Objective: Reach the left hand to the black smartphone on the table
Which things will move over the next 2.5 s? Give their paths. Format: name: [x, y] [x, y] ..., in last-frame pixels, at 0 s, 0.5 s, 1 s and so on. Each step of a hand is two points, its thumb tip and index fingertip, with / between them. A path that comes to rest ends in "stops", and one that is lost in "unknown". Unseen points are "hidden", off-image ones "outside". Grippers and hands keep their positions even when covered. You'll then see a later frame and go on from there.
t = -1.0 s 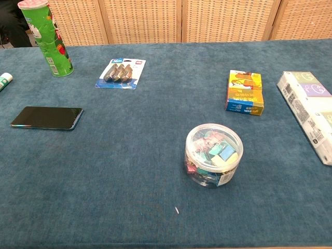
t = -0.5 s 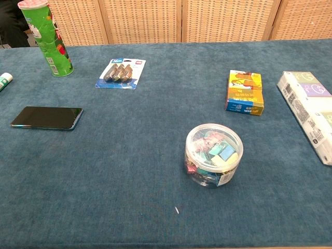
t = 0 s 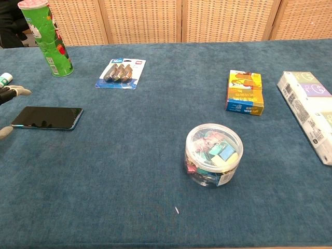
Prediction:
black smartphone with teal back: [48, 118] [48, 118] [48, 118] [49, 114] [51, 104] [59, 101]
left robot hand: [11, 128]/[30, 93] [30, 131]/[46, 98] [37, 129]/[54, 98] [39, 123]/[55, 96] [37, 104]/[53, 93] [45, 98]/[57, 68]

